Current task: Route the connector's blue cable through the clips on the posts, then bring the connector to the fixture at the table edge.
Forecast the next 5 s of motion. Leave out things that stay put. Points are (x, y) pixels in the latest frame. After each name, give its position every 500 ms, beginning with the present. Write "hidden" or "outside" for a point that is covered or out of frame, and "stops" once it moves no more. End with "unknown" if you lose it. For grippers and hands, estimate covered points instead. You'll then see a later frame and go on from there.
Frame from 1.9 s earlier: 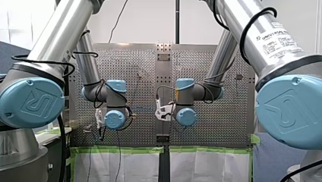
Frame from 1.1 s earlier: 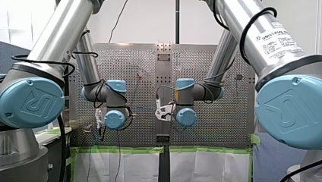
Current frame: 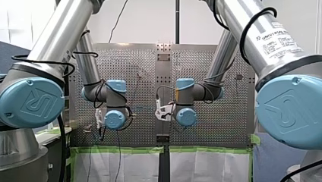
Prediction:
blue cable with connector: (119, 143) (119, 143) (119, 143) (123, 145) (126, 145) (128, 140) (124, 135) (122, 131) (118, 128) (113, 126) (115, 126)
robot's left gripper: (126, 111) (126, 111) (126, 111) (131, 113) (133, 115) (134, 103) (129, 91) (129, 87) (123, 80) (122, 75) (124, 77)
robot's right gripper: (173, 107) (173, 107) (172, 107) (182, 107) (186, 99) (182, 93) (180, 87) (177, 81) (174, 76) (176, 75) (177, 76)

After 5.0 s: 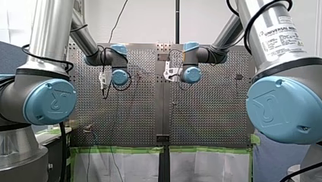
blue cable with connector: (115, 126) (116, 126) (116, 126) (116, 126) (117, 126) (118, 126) (119, 126) (118, 126) (119, 126) (123, 126) (124, 126)

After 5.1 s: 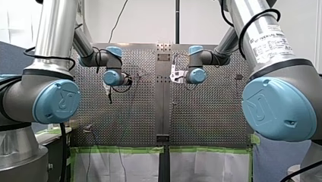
blue cable with connector: (124, 126) (125, 126) (126, 125) (127, 125) (128, 125) (129, 125) stops
robot's left gripper: (130, 80) (132, 76) (134, 76) (135, 76) (135, 76) (138, 76) (146, 76) (154, 74) (151, 72) (147, 75) (148, 76)

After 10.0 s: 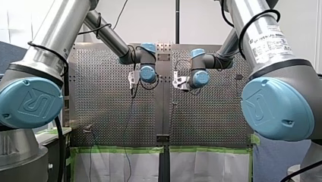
robot's left gripper: (152, 79) (154, 84) (155, 90) (156, 92) (157, 99) (157, 102) (158, 102) (157, 104) (160, 103) (161, 102) (163, 105)
robot's right gripper: (185, 87) (185, 89) (187, 93) (192, 99) (199, 103) (203, 103) (205, 102) (206, 102) (209, 105) (212, 104) (212, 104)

